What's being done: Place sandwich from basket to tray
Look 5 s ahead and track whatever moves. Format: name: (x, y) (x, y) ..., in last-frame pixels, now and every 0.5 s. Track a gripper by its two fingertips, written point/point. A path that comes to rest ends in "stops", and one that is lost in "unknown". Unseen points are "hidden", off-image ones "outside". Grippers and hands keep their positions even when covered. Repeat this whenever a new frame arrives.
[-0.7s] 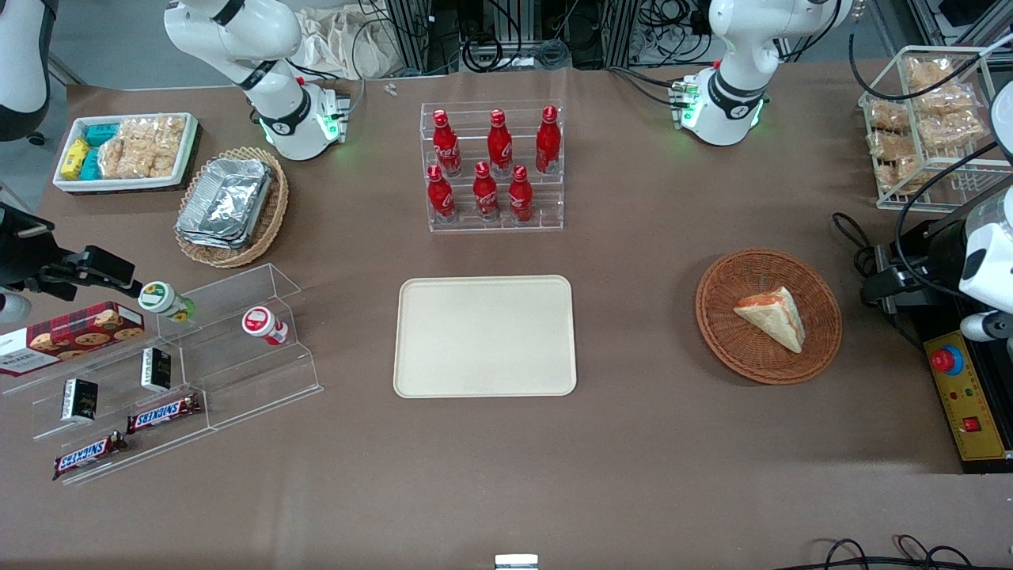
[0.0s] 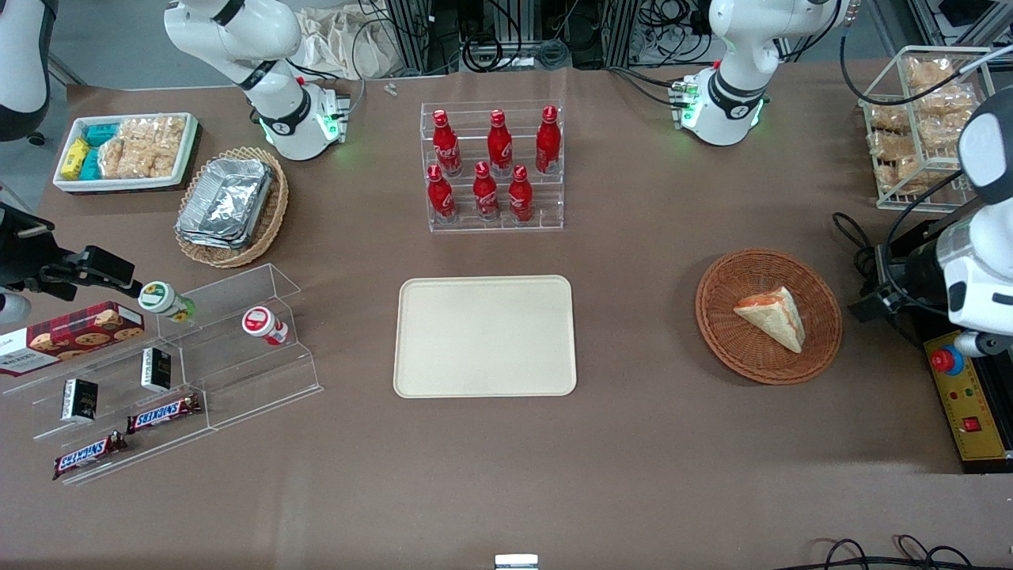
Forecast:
triangular sandwich: (774, 317) (774, 317) (774, 317) (774, 317) (774, 317) (776, 319) (782, 310) (765, 294) (689, 296) (604, 317) (564, 337)
gripper: (855, 313)/(902, 283) (815, 330)/(844, 293) (780, 321)/(803, 287) (780, 325)/(799, 292) (769, 331)/(786, 300) (767, 327)/(774, 313) (790, 308)/(795, 301) (778, 288)/(787, 281) (689, 282)/(698, 278) (603, 305)/(612, 303) (547, 325)/(555, 324)

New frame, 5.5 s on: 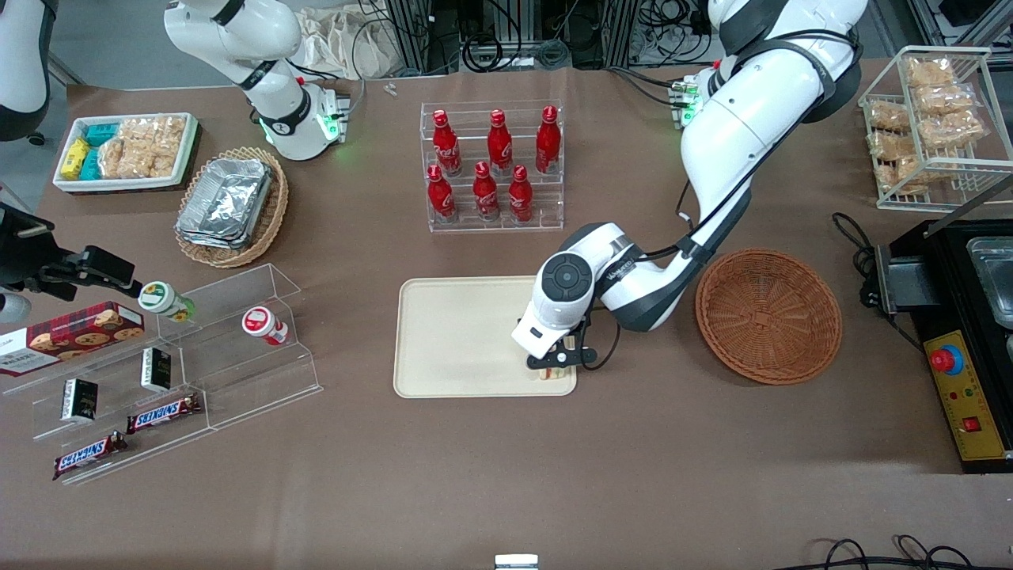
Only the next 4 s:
gripper: (542, 335)/(558, 333) (536, 347)/(579, 341) (617, 359)/(666, 340) (699, 355)/(745, 328) (783, 322)/(833, 297) (814, 285)/(869, 258) (862, 285)/(923, 260) (875, 286)/(936, 260) (880, 273)/(941, 252)

